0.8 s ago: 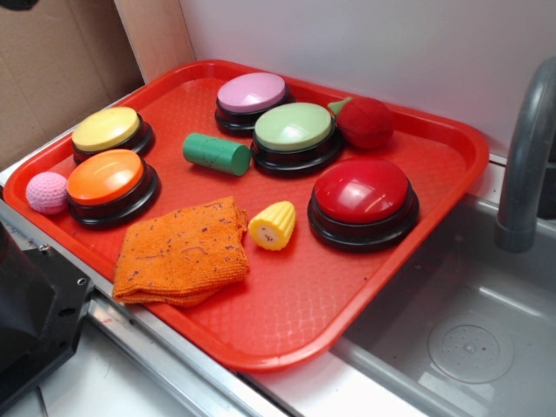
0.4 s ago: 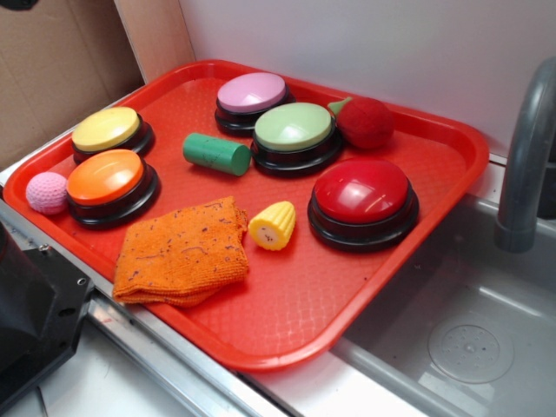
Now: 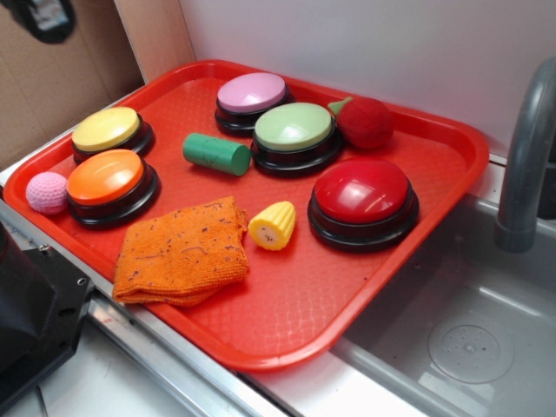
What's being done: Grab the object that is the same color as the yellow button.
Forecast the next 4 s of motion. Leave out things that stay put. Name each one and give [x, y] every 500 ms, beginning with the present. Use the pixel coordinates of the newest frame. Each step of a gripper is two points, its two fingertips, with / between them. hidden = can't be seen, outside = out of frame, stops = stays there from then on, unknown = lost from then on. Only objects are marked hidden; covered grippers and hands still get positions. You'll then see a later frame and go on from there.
yellow toy corn piece: [273, 226] [273, 226] [273, 226] [273, 226] [273, 226] [274, 225] [267, 222] [225, 162] [156, 104]
robot's right gripper: [47, 18]/[78, 42] [178, 79]/[207, 116] [234, 141]/[269, 182] [254, 184]/[293, 226] [262, 205]/[301, 249] [272, 219]/[305, 255] [264, 215]/[295, 251] [226, 151]/[256, 186] [158, 99]/[188, 126]

